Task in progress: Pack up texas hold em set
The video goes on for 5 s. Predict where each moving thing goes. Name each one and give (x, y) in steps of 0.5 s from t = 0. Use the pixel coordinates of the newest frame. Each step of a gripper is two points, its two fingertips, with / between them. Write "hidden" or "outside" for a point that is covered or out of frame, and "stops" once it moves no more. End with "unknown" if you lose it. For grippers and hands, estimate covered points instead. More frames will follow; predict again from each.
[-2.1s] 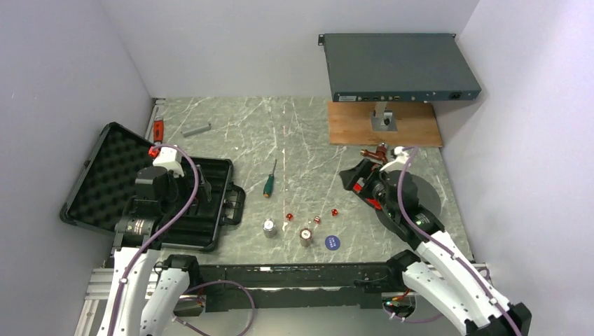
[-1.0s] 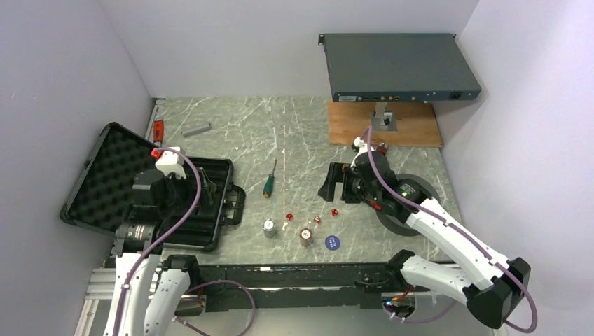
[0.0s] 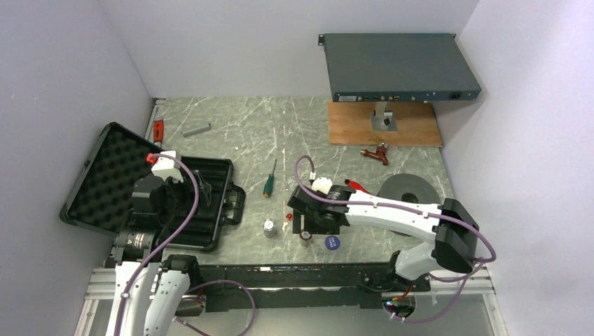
brown poker chip stack: (305, 237) (305, 237) (305, 237) (305, 237) (305, 237) hidden (309, 186) (293, 179) (289, 193) (288, 199) (288, 198)
robot's left gripper: (183, 187)/(209, 186) (183, 187)/(209, 186) (183, 187)/(210, 186) (183, 187)/(210, 186) (183, 187)/(209, 186) (190, 188)/(217, 188) (208, 183)/(231, 184) (228, 164)/(245, 171) (242, 158)/(254, 180) (260, 172)/(268, 198) (273, 180)/(280, 204)
robot's right gripper: (299, 230)/(324, 231) (298, 234)/(315, 234) (300, 236)/(317, 235) (301, 235)/(314, 234) (296, 224)/(308, 224) (303, 213)/(315, 213) (309, 185)/(320, 185) (295, 177)/(305, 177) (290, 190)/(298, 188) stops

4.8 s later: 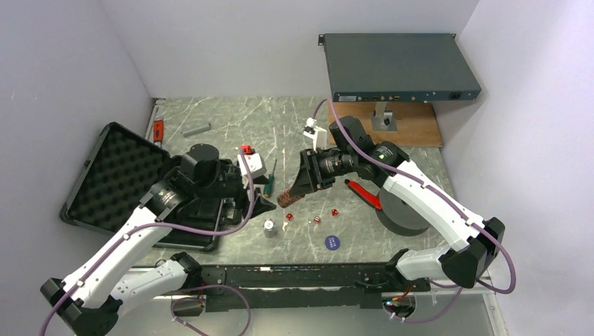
brown poker chip stack: (288, 198) (289, 198) (289, 197) (290, 196) hidden hidden hidden hidden (195, 166) stops
robot's left gripper: (269, 182)/(276, 206) (281, 184)/(288, 205) (287, 186)/(292, 203) (287, 188)/(291, 203) (286, 188)/(290, 200) (275, 186)/(280, 197) (244, 170)/(255, 175) (206, 169)/(217, 165) (194, 167)/(202, 159) (191, 172)/(196, 162) (196, 170)/(200, 161)
robot's right gripper: (291, 193)/(298, 191) (289, 193)/(297, 191) (289, 192)/(296, 190) (289, 192)/(296, 190) (288, 190)/(296, 188) (288, 176)/(306, 170) (314, 165)/(336, 161) (315, 170)/(337, 168) (315, 174)/(337, 172) (313, 177)/(336, 176) (314, 181)/(337, 180)

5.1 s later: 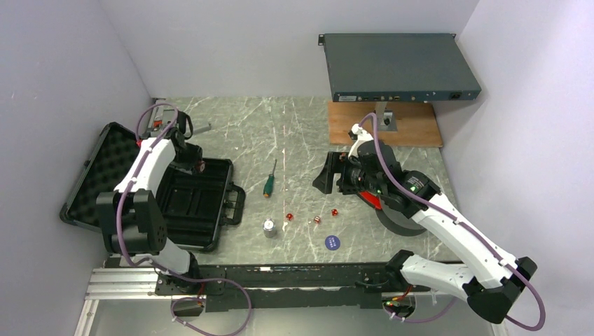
brown poker chip stack: (198, 166) (198, 167) (193, 167) (191, 167) (188, 167) (187, 167) (187, 167) (186, 167) stops
robot's left gripper: (195, 170)/(199, 161) (196, 172)/(199, 162) (192, 172)/(195, 163) (190, 172)/(192, 163) (186, 177)/(192, 157) (179, 166)/(188, 153) (198, 155)/(201, 154) (201, 163)/(204, 163) (193, 165)/(196, 165) (186, 160)/(201, 158) (171, 174)/(200, 171)
robot's right gripper: (314, 183)/(337, 182) (316, 184)/(339, 183) (320, 186)/(343, 185) (320, 187)/(343, 186) (319, 188)/(343, 187) (319, 190)/(343, 188) (319, 191)/(343, 189) (322, 193)/(345, 191) (324, 195)/(347, 194) (327, 195)/(350, 194) (322, 201)/(346, 199)

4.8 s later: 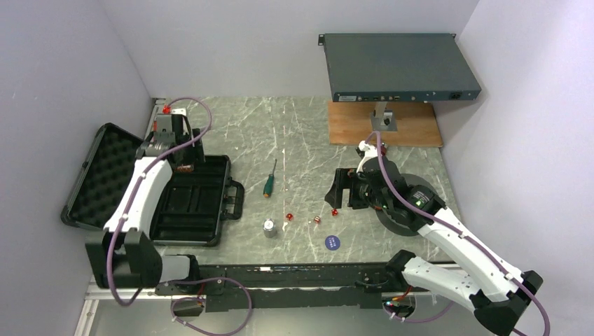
robot's left gripper: (176, 161)/(199, 158) (169, 188)/(199, 182) (168, 197)/(196, 187) (168, 197)/(196, 188) (169, 196)/(197, 188) (170, 196)/(198, 188) (171, 196)/(199, 188) (171, 197)/(199, 189) (170, 197)/(198, 189) stops
robot's right gripper: (326, 197)/(350, 196) (313, 204)/(336, 202) (291, 218)/(315, 213) (287, 209)/(310, 211) (287, 212)/(306, 219) (286, 212)/(300, 219) (287, 213)/(296, 217) (288, 213)/(295, 216) (289, 214)/(293, 216) (289, 210)/(293, 211) (279, 188)/(283, 189)

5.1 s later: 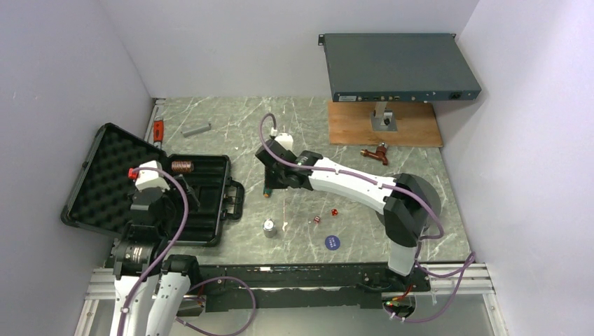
red die: hidden (226, 187) (203, 187) (198, 186) hidden hidden hidden hidden (194, 191) (194, 191) hidden
robot's left gripper: (162, 199)/(191, 189) (149, 205)/(177, 190) (136, 213)/(163, 193) (136, 215)/(162, 195) (136, 215)/(162, 195) (136, 215)/(161, 195) (136, 213)/(162, 194) (136, 213)/(162, 194) (137, 213)/(163, 194) (142, 209)/(171, 191) (173, 190)/(201, 185)
robot's right gripper: (267, 184)/(271, 184) (223, 184)/(227, 184) (200, 185)/(204, 185) (191, 185)/(196, 184) (193, 186)/(197, 185) (193, 185)/(197, 184) (189, 186)/(198, 184) (189, 187)/(199, 184) (187, 167)/(198, 162) (218, 159)/(237, 152) (263, 161)/(293, 154)

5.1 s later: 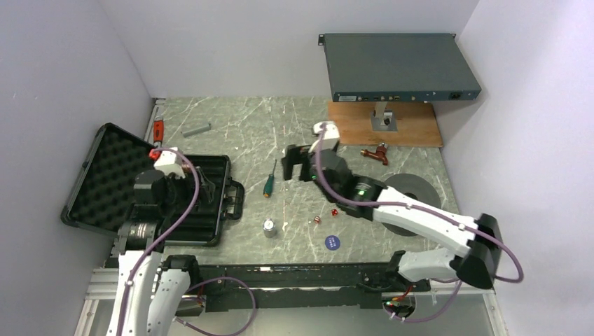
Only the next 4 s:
robot's left gripper: (189, 187)/(214, 185) (234, 202)/(253, 207) (249, 213)/(270, 221) (259, 220)/(278, 228) (259, 222)/(277, 229) (260, 224)/(276, 230) (263, 226)/(274, 230) (263, 226)/(273, 230) (264, 220)/(274, 224)
robot's right gripper: (282, 159)/(311, 154) (321, 155)/(349, 156) (323, 162)/(351, 163) (324, 165)/(352, 166) (323, 166)/(351, 167) (324, 168)/(351, 169) (324, 169)/(351, 170) (325, 169)/(352, 170) (325, 175)/(352, 169)

